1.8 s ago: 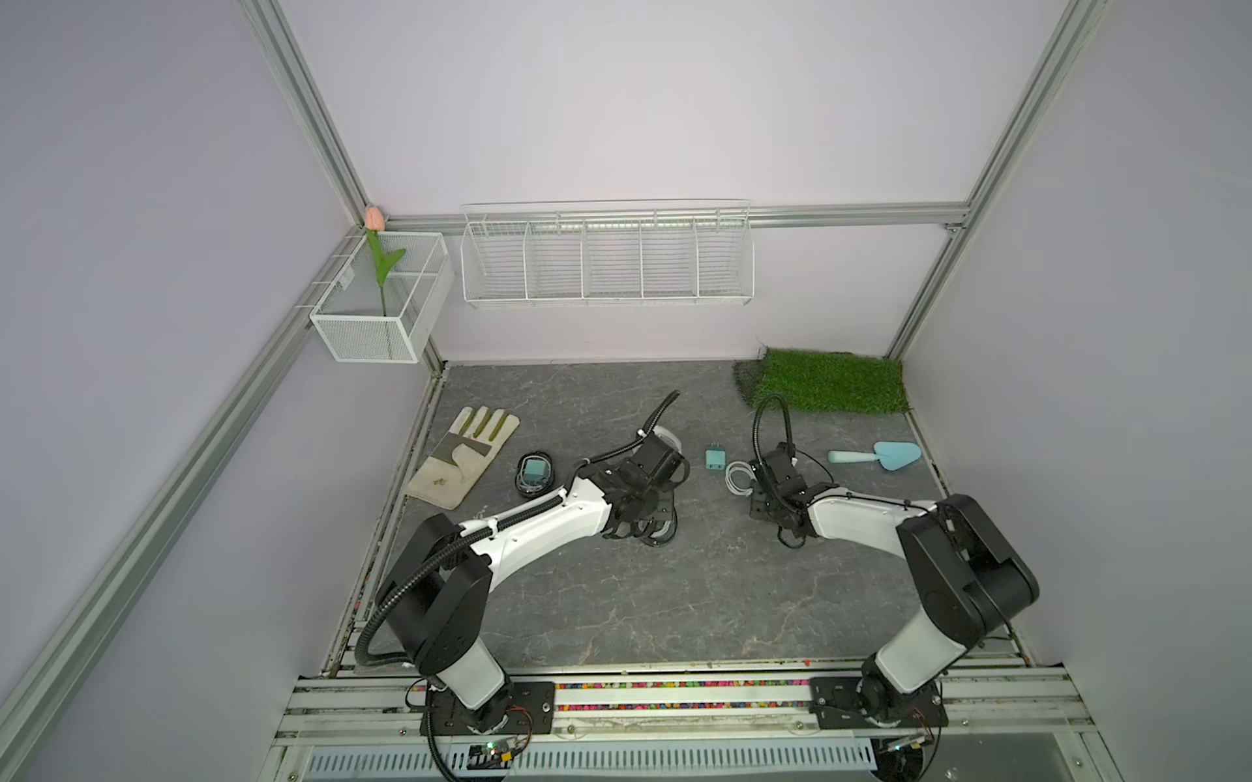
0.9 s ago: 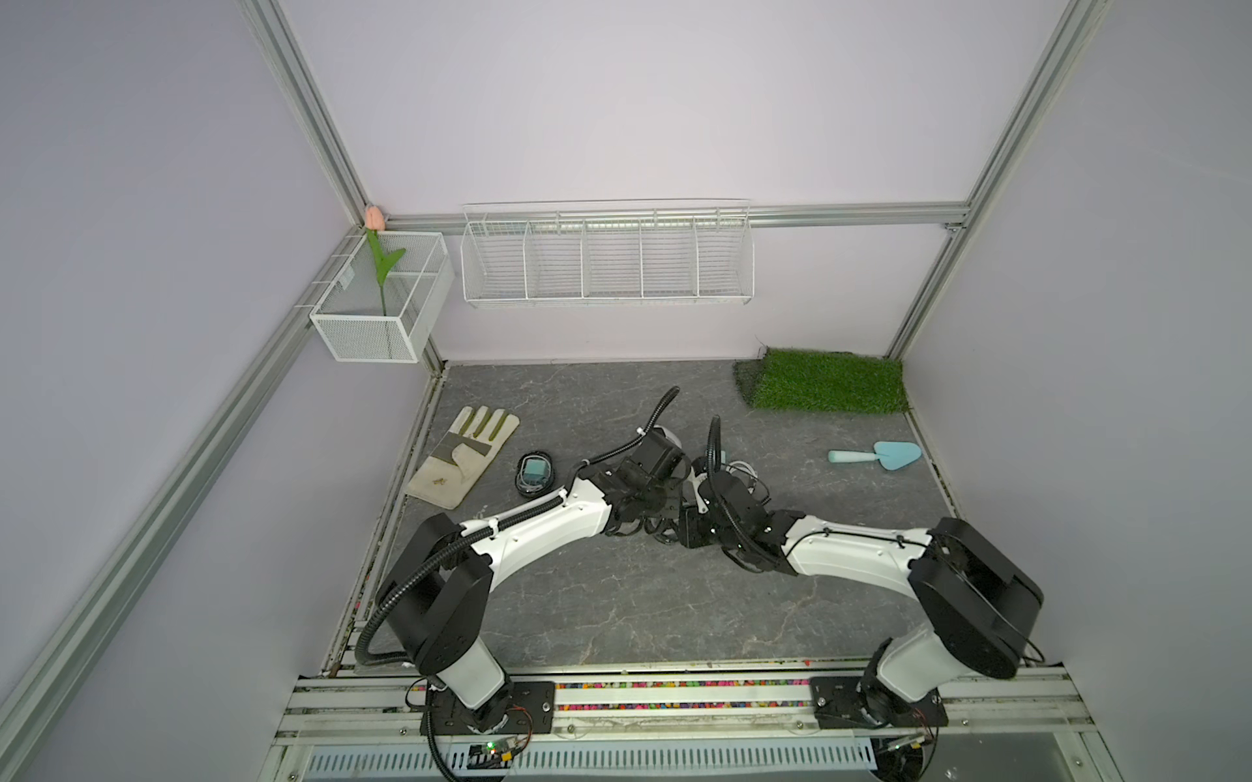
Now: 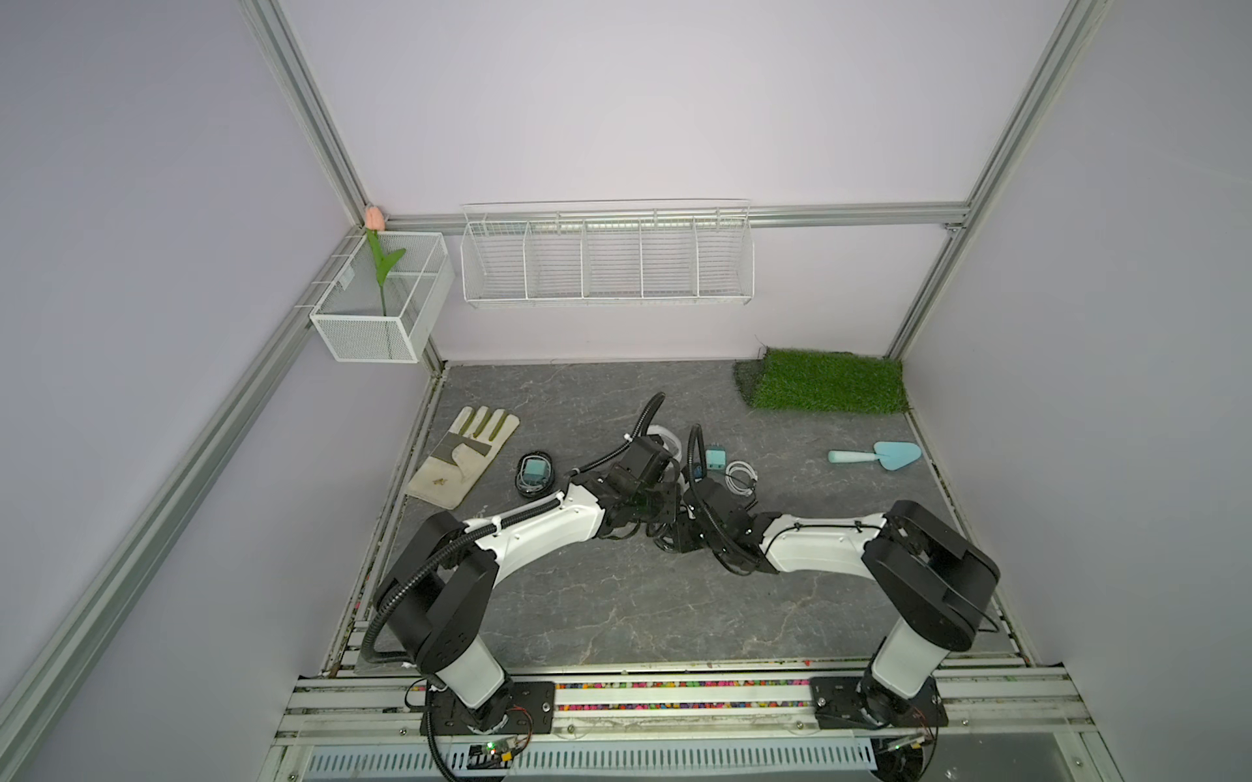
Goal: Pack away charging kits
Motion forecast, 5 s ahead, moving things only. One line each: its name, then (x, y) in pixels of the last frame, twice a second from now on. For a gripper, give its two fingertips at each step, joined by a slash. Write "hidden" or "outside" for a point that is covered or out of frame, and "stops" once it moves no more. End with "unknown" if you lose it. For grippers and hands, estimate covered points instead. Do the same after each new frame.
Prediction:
left gripper: (655, 526)/(663, 520) (655, 526)/(663, 520) (655, 525)/(663, 519) (655, 524)/(663, 518) (657, 524)/(665, 518) (659, 524)/(667, 518) (655, 524)/(663, 518) (652, 523)/(658, 515) (645, 517)/(645, 500) stops
right gripper: (669, 540)/(671, 526) (669, 540)/(671, 526) (669, 537)/(671, 524) (671, 536)/(673, 522) (679, 538)/(681, 523) (689, 542)/(691, 524) (678, 537)/(679, 521) (680, 530)/(680, 515) (681, 513)/(680, 497) (682, 508)/(681, 493) (677, 518)/(677, 506)

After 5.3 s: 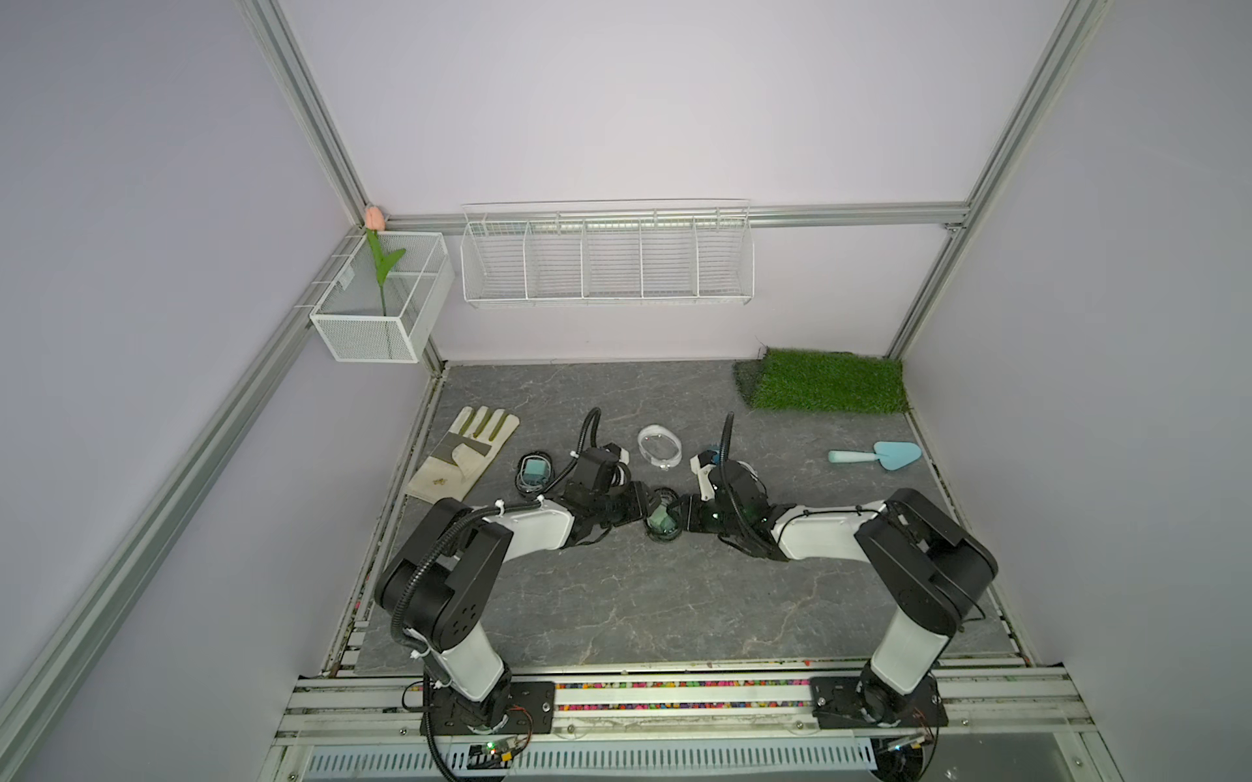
clear pouch with black rim and white cable: (663, 514) (663, 516) (665, 516) (667, 516) (670, 516) (672, 516) (674, 516) (677, 506) (676, 497) (675, 490) (676, 487)
mint green charger block: (661, 520) (661, 524) (662, 524) (663, 524) (668, 524) (670, 523) (672, 522) (675, 512) (676, 506) (677, 500) (677, 495)
right gripper: (679, 520)/(679, 508) (677, 522)/(677, 510) (680, 520)/(680, 508) (682, 521)/(682, 509) (685, 521)/(685, 510) (687, 520)/(688, 509) (688, 518)/(690, 508) (692, 512)/(692, 502) (692, 504)/(692, 495) stops

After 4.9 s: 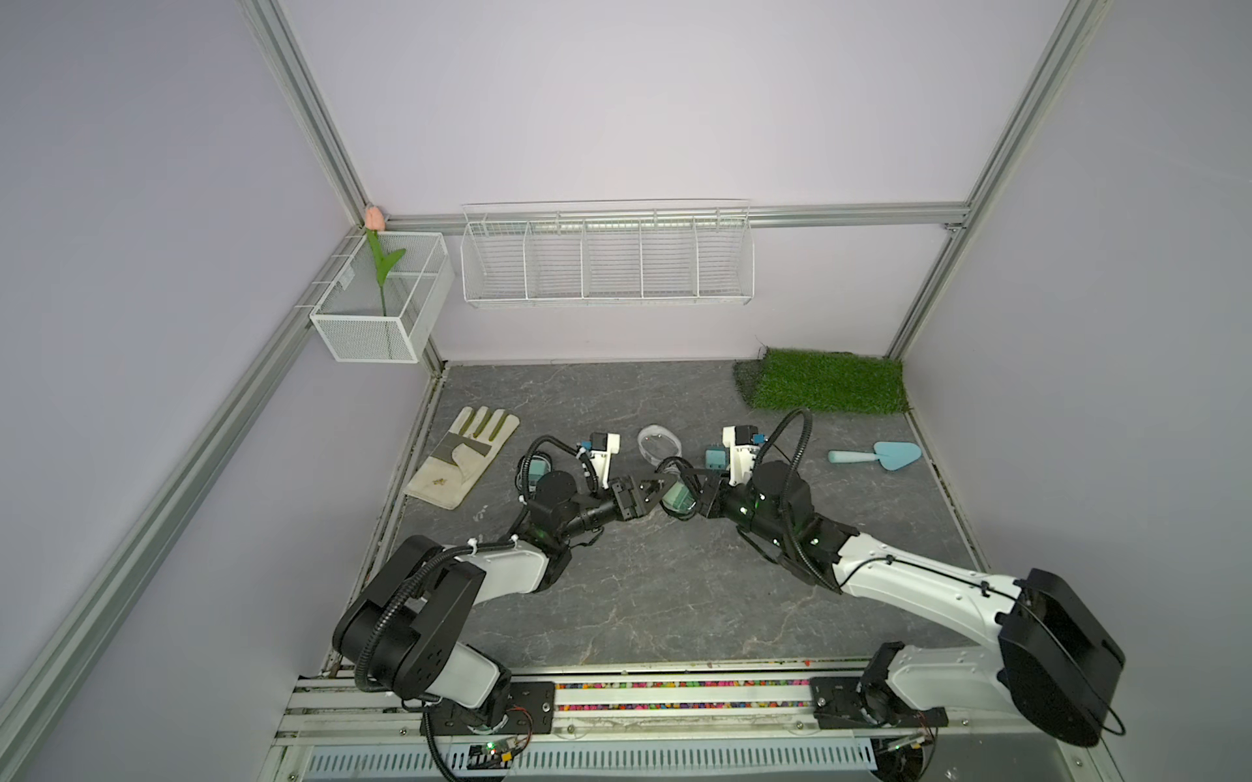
clear pouch with black rim and white cable: (677, 489) (673, 475) (665, 471) stops
mint green charger block: (677, 497) (675, 483) stops
right gripper: (694, 497)/(694, 487) (689, 487)/(691, 479) (683, 485)/(685, 477) (677, 481)/(679, 473) (672, 478)/(675, 470) (667, 476)/(670, 466) stops

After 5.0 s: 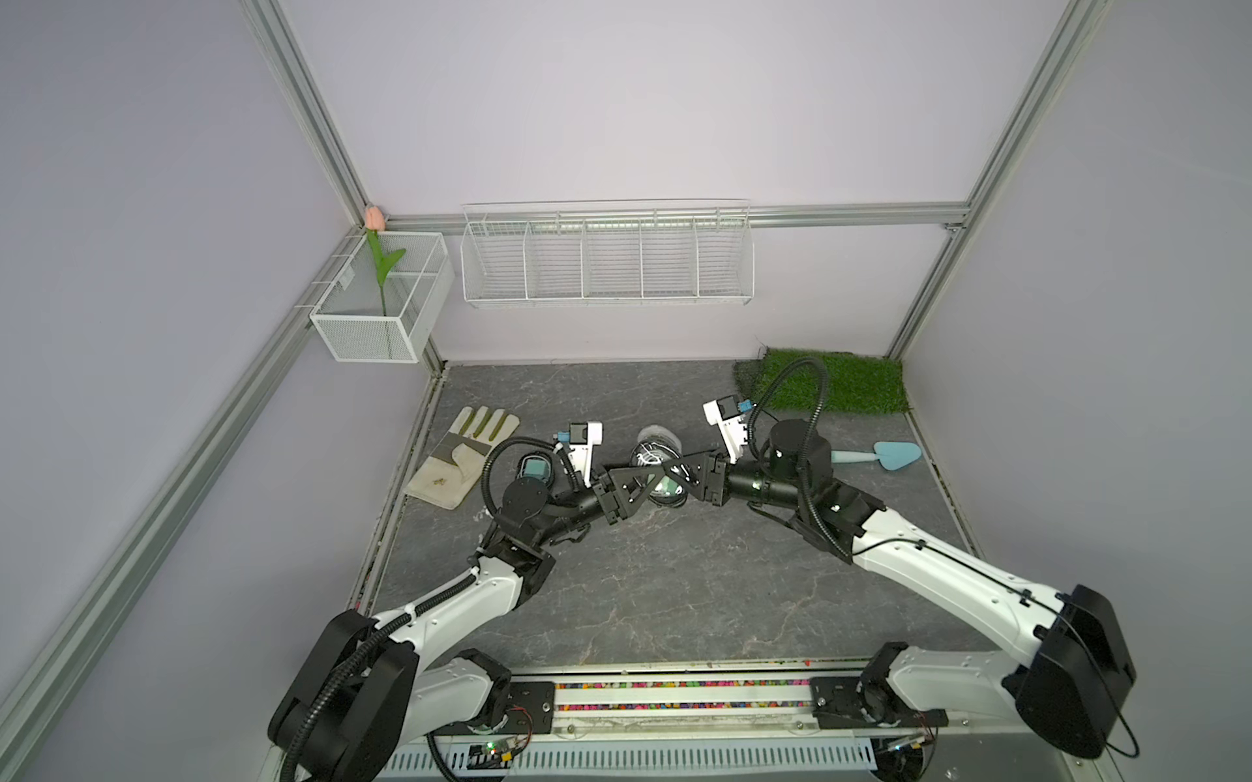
clear pouch with black rim and white cable: (661, 473) (661, 473) (657, 465) (661, 469) (653, 461) (649, 450) (648, 457) (651, 459) (638, 451) (620, 442) (619, 444)
mint green charger block: (665, 483) (665, 483) (663, 475) (667, 477) (661, 467) (656, 456) (652, 465) (655, 469) (645, 459) (630, 450) (628, 451)
left gripper: (661, 475)/(657, 467) (663, 475)/(659, 467) (661, 475)/(657, 469) (665, 477)/(661, 471) (659, 471)/(655, 465) (654, 460)/(651, 454) (657, 462)/(653, 456) (659, 460)/(655, 454) (645, 450)/(641, 444) (628, 440)/(624, 434) (625, 442)/(621, 436)
right gripper: (667, 467)/(669, 459) (667, 467)/(669, 459) (659, 459)/(661, 452) (665, 459)/(667, 452) (667, 469)/(673, 457) (672, 455)/(675, 443) (667, 456)/(669, 448) (668, 457)/(670, 450) (652, 485)/(661, 471) (634, 504)/(650, 487) (621, 487)/(635, 473)

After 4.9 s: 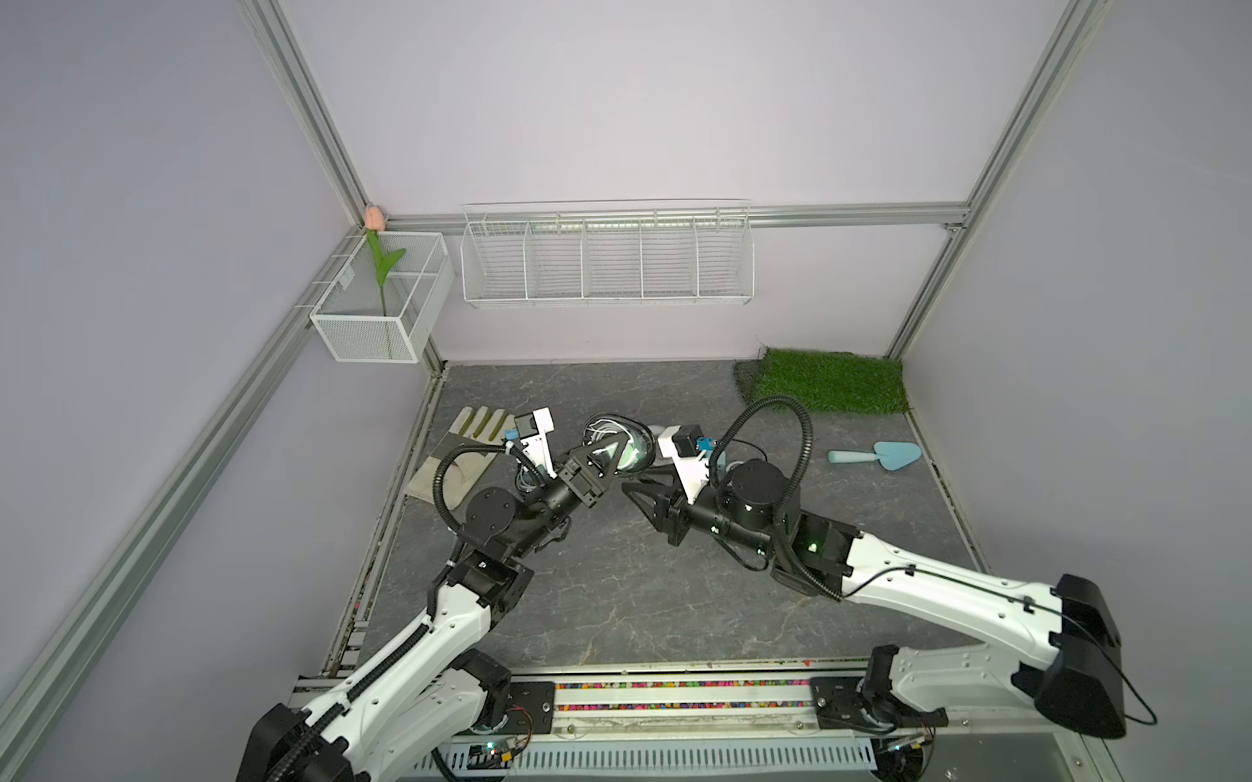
clear pouch with black rim and white cable: (620, 444) (616, 443) (613, 441) (610, 444) (616, 453) (634, 461) (652, 469) (665, 475) (678, 480) stops
mint green charger block: (628, 452) (625, 450) (622, 450) (619, 453) (625, 461) (640, 470) (656, 479) (669, 486) (680, 491) stops
left gripper: (626, 442)/(622, 436) (622, 442)/(618, 436) (619, 441)/(615, 435) (618, 442)/(614, 436) (625, 450)/(622, 443) (643, 459)/(641, 453) (661, 469)/(659, 462) (678, 476)/(677, 468) (695, 482)/(693, 474) stops
right gripper: (622, 487)/(636, 473) (618, 487)/(632, 472) (616, 482)/(628, 470) (624, 476)/(631, 468) (648, 476)/(654, 468) (678, 472)/(685, 464) (708, 468)/(716, 460) (709, 469)/(722, 451) (702, 471)/(722, 440) (686, 468)/(698, 444) (695, 464)/(695, 445)

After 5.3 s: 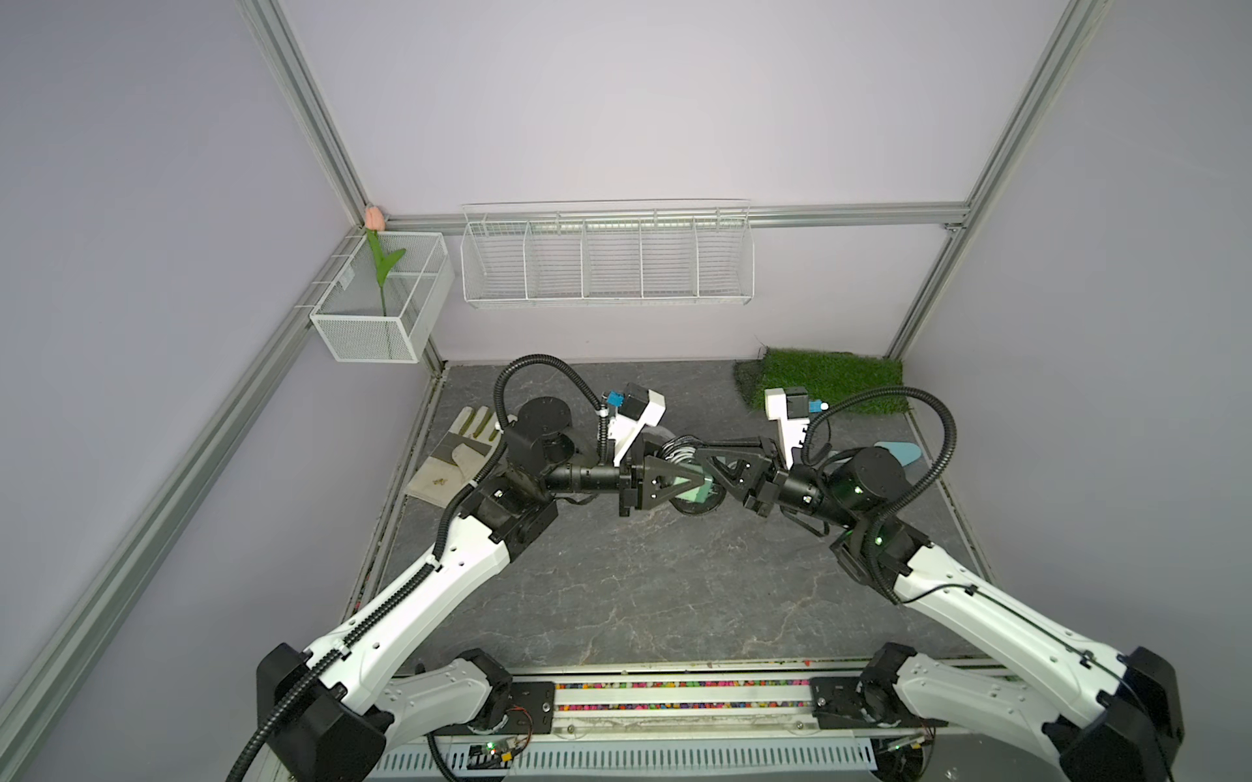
clear pouch with black rim and white cable: (691, 477) (689, 461) (689, 459) (678, 439) (670, 427) (670, 427) (670, 429) (671, 430) (670, 430) (674, 443) (679, 457)
mint green charger block: (694, 487) (691, 465) (689, 463) (676, 449) (668, 440) (668, 441) (668, 442) (669, 443) (668, 444) (672, 456) (677, 469)
left gripper: (704, 479)/(702, 471) (714, 481)/(712, 473) (712, 469)/(710, 461) (700, 445)/(698, 437) (691, 431)/(689, 423) (691, 431)/(689, 423) (692, 433)/(690, 425) (692, 434)/(690, 426) (691, 434)/(689, 427) (696, 450)/(694, 442) (700, 467)/(698, 459)
right gripper: (704, 461)/(696, 444) (704, 446)/(700, 432) (700, 438)/(696, 426) (691, 476)/(706, 452) (680, 491)/(699, 466) (681, 478)/(698, 459) (685, 467)/(697, 453) (689, 458)/(697, 448) (693, 459)/(700, 452) (701, 461)/(707, 456) (704, 467)/(710, 461)

